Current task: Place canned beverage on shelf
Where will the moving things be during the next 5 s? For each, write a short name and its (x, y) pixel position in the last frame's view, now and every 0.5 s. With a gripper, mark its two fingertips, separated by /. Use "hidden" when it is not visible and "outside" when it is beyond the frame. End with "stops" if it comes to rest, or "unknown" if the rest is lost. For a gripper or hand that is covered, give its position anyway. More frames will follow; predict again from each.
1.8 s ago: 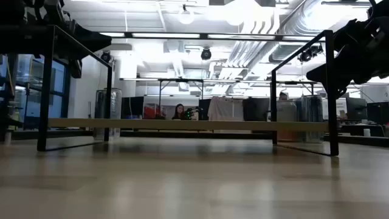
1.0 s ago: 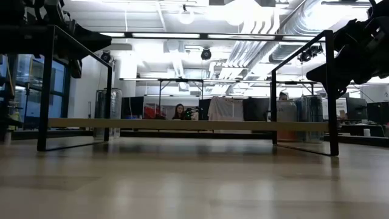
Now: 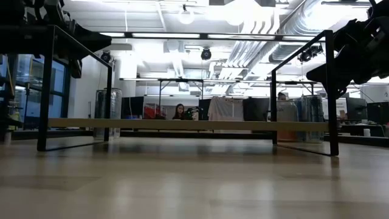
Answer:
robot's right gripper: (306, 78)/(306, 78) (306, 78)/(306, 78) (304, 69)/(304, 69) (310, 51)/(310, 51) outside outside/(283, 4) (285, 44)/(311, 46) (295, 68)/(313, 67) (299, 93)/(318, 93) (299, 101)/(317, 99) (300, 110)/(318, 107)

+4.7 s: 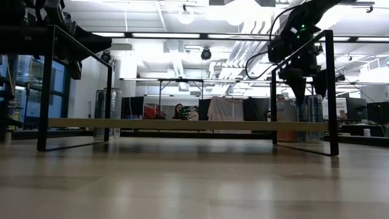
silver and blue beverage can: (312, 119) (315, 113) (317, 108) (299, 59) (258, 17) (239, 28) (231, 55) (243, 78) (256, 89) stops
robot's right gripper: (299, 104)/(318, 103) (302, 110)/(318, 107) (313, 99)/(323, 98) (299, 44)/(308, 48) outside/(269, 10) (244, 12)/(250, 23) (232, 39)/(240, 48) (244, 70)/(251, 73) (255, 76)/(261, 79) (255, 76)/(263, 80) (261, 74)/(259, 81)

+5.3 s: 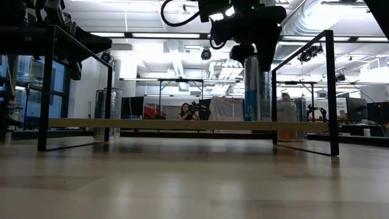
robot's right gripper: (267, 73)/(254, 82) (269, 74)/(250, 82) (266, 75)/(253, 81) (263, 76)/(254, 81) (255, 77)/(262, 80) (252, 79)/(262, 81) (257, 71)/(267, 74) (256, 71)/(266, 75) (255, 74)/(266, 77) (255, 75)/(266, 77) (254, 79)/(265, 82)

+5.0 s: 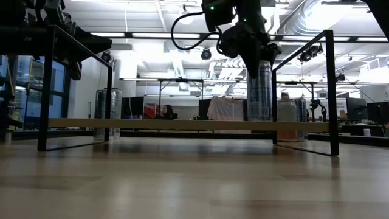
robot's left gripper: (111, 45)/(111, 45) (111, 45)/(111, 45) (111, 45)/(111, 45) (111, 45)/(111, 45) (111, 45)/(111, 45) (111, 45)/(111, 45) (111, 45)/(111, 45) (111, 45)/(111, 45) (111, 45)/(111, 45) (111, 43)/(111, 43) outside
robot's right gripper: (254, 79)/(265, 82) (254, 80)/(265, 82) (254, 80)/(265, 82) (256, 79)/(266, 82) (255, 78)/(270, 82) (255, 78)/(271, 82) (250, 73)/(266, 78) (234, 61)/(250, 65) (223, 31)/(234, 38) (242, 16)/(251, 26) (249, 13)/(263, 30)

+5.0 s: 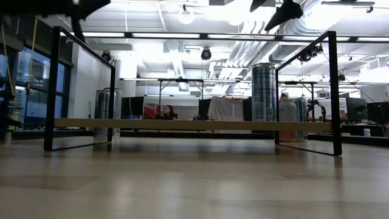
silver and blue beverage can: (104, 115) (104, 115) (104, 115) (104, 115) (104, 115) (104, 115) (112, 100) (136, 70) (171, 31) (185, 48) (199, 65)
robot's left gripper: outside (120, 10)/(127, 2) (104, 47)/(122, 40) (95, 74)/(116, 74) (94, 94)/(117, 92) (97, 99)/(116, 98) (101, 98)/(114, 97) (127, 39)/(136, 33) (165, 23)/(172, 15) (198, 34)/(204, 24) (207, 65)/(211, 57)
robot's right gripper: (249, 13)/(263, 30) (246, 7)/(257, 25) (246, 7)/(256, 24) (245, 7)/(256, 24) (242, 6)/(253, 23) (240, 6)/(251, 24) (240, 6)/(252, 23) (236, 0)/(247, 19) (236, 2)/(248, 19) (237, 1)/(251, 17) (239, 1)/(253, 18)

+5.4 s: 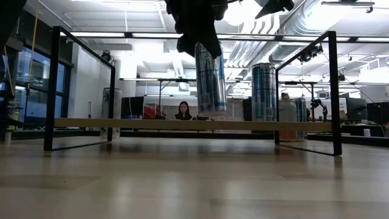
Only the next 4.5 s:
silver and blue beverage can: (211, 78) (212, 80) (215, 84) (215, 84) (215, 84) (215, 84) (229, 85) (248, 87) (261, 88) (264, 88)
robot's left gripper: (210, 66)/(216, 57) (213, 64)/(220, 54) (217, 60)/(226, 46) (197, 22)/(207, 6) (173, 47)/(175, 44) (193, 80)/(193, 80) (211, 88)/(211, 88) (232, 84)/(232, 84) (250, 82)/(250, 82) (251, 83)/(251, 83)

